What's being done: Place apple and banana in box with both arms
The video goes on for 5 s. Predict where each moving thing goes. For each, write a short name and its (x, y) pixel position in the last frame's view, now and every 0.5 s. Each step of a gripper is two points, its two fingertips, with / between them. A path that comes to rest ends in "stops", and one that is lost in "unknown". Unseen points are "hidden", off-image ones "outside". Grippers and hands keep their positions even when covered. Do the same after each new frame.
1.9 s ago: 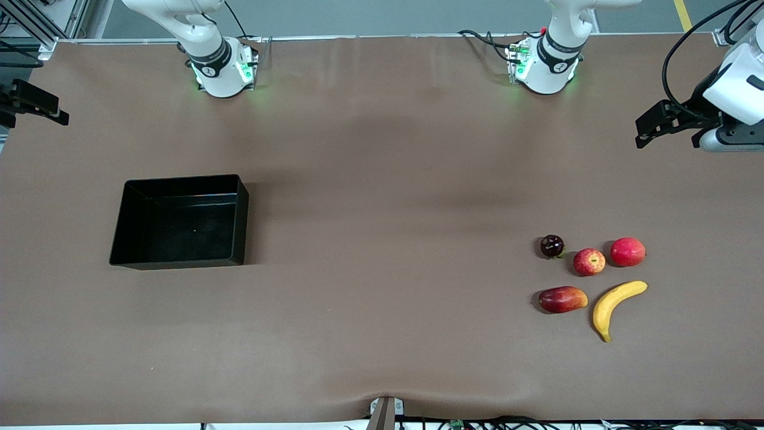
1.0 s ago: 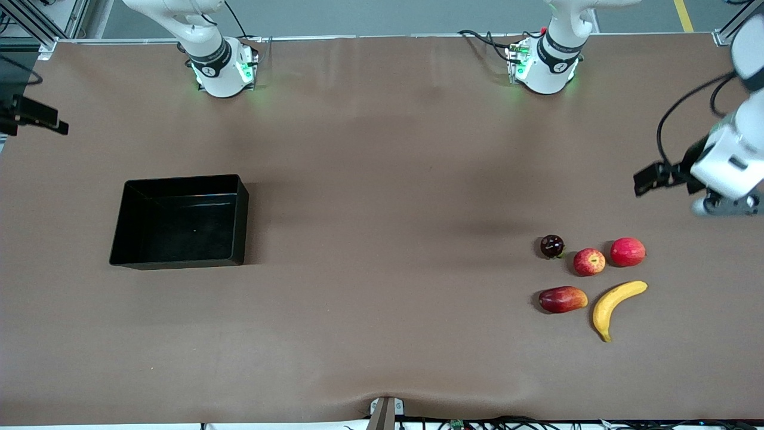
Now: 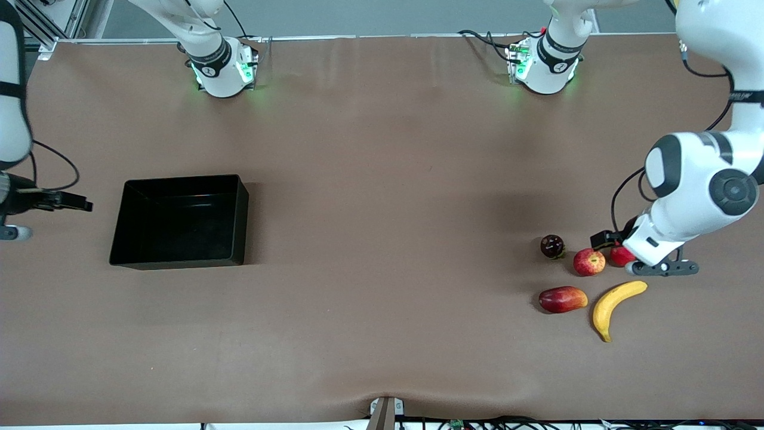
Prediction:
black box: (180, 222) (180, 222) (180, 222) (177, 216) (187, 208) (236, 211) (319, 225) (356, 225) (379, 221) (402, 217) (403, 216)
red-yellow apple: (589, 262) (589, 262) (589, 262) (589, 262) (590, 263) (595, 261) (598, 242) (557, 229) (501, 218) (446, 206) (433, 207)
robot's left gripper: (595, 248)/(632, 248) (583, 255)/(617, 255) (579, 257)/(612, 257) (579, 261)/(611, 260) (576, 262)/(603, 262) (584, 271)/(608, 272) (590, 243)/(619, 244) (539, 222)/(568, 221) (474, 212)/(499, 207) (432, 204)/(456, 198) (420, 205)/(443, 199)
robot's right gripper: (53, 207)/(88, 207) (87, 223)/(120, 221) (110, 226)/(136, 224) (126, 222)/(129, 221) (123, 209)/(125, 209) (180, 208)/(181, 208) (260, 215)/(262, 215) (329, 214)/(330, 214) (345, 211)/(347, 211) (332, 218)/(353, 220) (282, 195)/(321, 199)

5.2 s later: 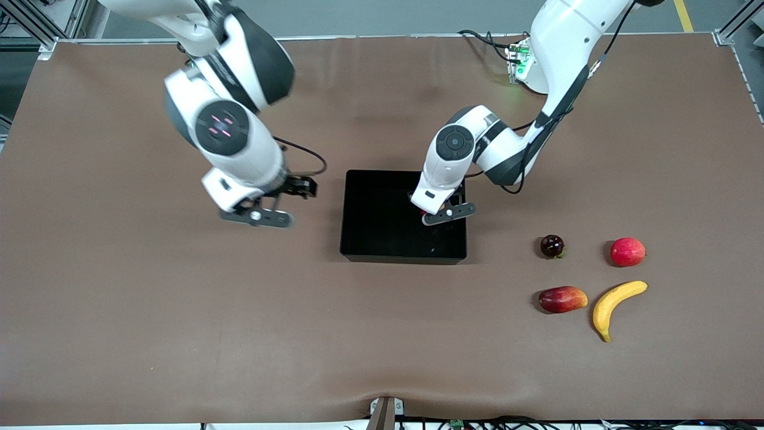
yellow banana: (614, 306) (614, 306) (614, 306) (614, 306) (614, 306) (614, 306) (614, 306) (614, 307) (618, 312) (623, 314) (575, 291)
robot's left gripper: (418, 207)/(440, 201) (415, 206)/(437, 200) (416, 209)/(447, 201) (478, 228)/(515, 220) (562, 248)/(602, 249) (594, 269)/(631, 281) (595, 281)/(628, 299) (601, 290)/(630, 311) (612, 301)/(623, 310) (628, 308)/(641, 318) (578, 274)/(592, 282)
robot's right gripper: (264, 188)/(304, 194) (164, 162)/(209, 177) (36, 148)/(90, 153) outside/(51, 159) outside/(49, 140) (15, 140)/(65, 136) (11, 140)/(62, 135) (9, 139)/(60, 134) (12, 142)/(61, 138) (3, 142)/(53, 138) (2, 140)/(53, 136)

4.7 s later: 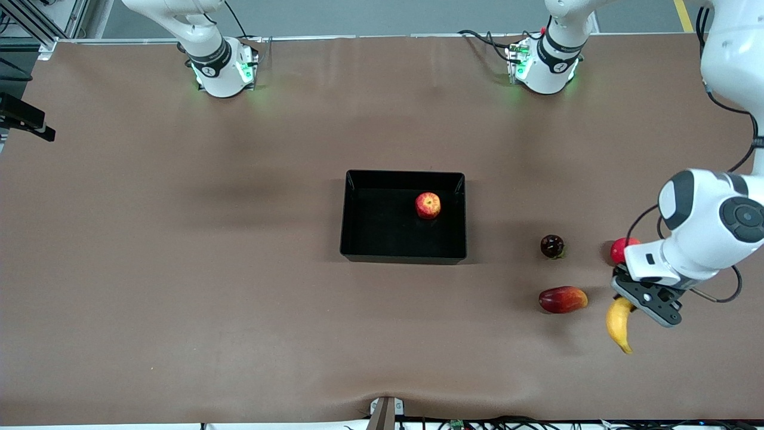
yellow banana: (624, 313) (548, 278) (488, 253) (449, 240) (410, 226) (389, 220) (381, 220) stops
robot's left gripper: (617, 298)/(630, 309) (547, 264)/(562, 271) (461, 236)/(475, 239) (426, 219)/(440, 223) (392, 218)/(405, 220) (373, 215)/(385, 216) (368, 215)/(381, 217) (366, 217)/(378, 219) (366, 221)/(399, 225) (448, 221)/(492, 216) (555, 213)/(602, 202)

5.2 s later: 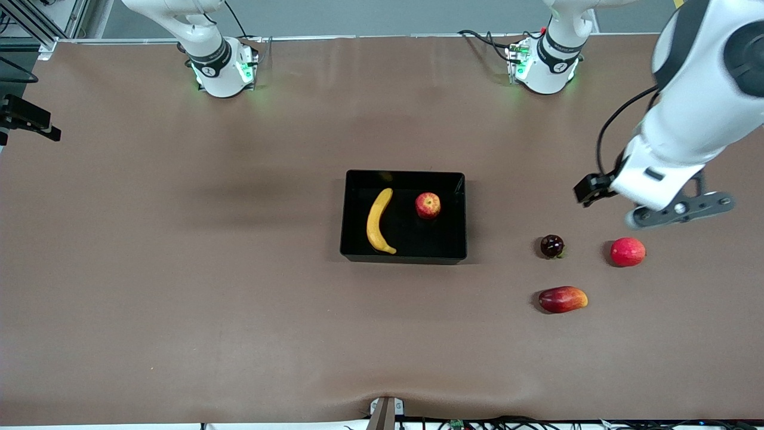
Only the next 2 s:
robot's left gripper: (583, 204)/(632, 194) (604, 178)/(655, 170) (626, 178)/(679, 173) (639, 157)/(691, 154) (641, 150)/(694, 146)

